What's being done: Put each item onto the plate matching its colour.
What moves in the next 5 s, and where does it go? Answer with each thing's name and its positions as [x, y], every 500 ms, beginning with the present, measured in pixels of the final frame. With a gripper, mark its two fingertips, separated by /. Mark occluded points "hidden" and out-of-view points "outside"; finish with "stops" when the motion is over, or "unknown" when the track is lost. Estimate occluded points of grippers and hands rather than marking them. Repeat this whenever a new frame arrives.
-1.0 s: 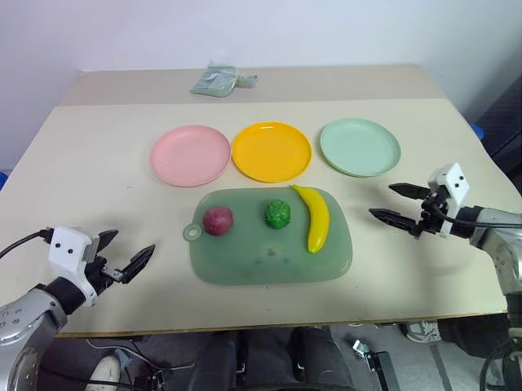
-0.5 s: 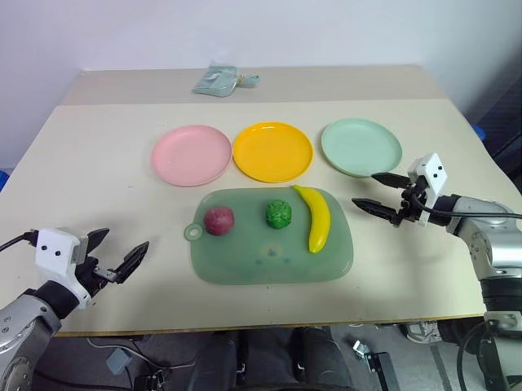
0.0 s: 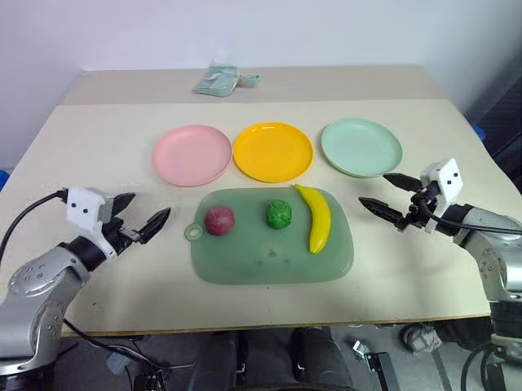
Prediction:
purple-red onion: [219, 221] [223, 219] [221, 216] [182, 140] [184, 146] [181, 153] [181, 154] [180, 155] [178, 156] [176, 156] [173, 156]
small green cabbage: [278, 214] [283, 214] [283, 214] [283, 214] [283, 214] [288, 203] [310, 166] [348, 163] [386, 160] stops
yellow banana: [317, 217] [323, 218] [323, 218] [323, 218] [323, 218] [323, 218] [323, 217] [321, 217] [319, 217] [304, 192] [281, 161]
left gripper: [135, 194]/[170, 208] [189, 190]/[214, 214] [215, 201]/[233, 223] [174, 136]/[195, 140] [188, 149]/[210, 157] [228, 198]/[249, 232] [240, 204]/[259, 237] [232, 208]/[251, 239] [223, 212]/[243, 242] [219, 206]/[242, 236] [212, 200]/[238, 228]
right gripper: [383, 175]/[358, 198] [369, 187]/[348, 212] [357, 195]/[338, 225] [349, 184]/[329, 213] [328, 182]/[308, 210] [298, 186]/[281, 213] [314, 162]/[294, 176] [322, 173]/[299, 190] [329, 185]/[303, 204] [309, 172]/[287, 189] [288, 141]/[269, 156]

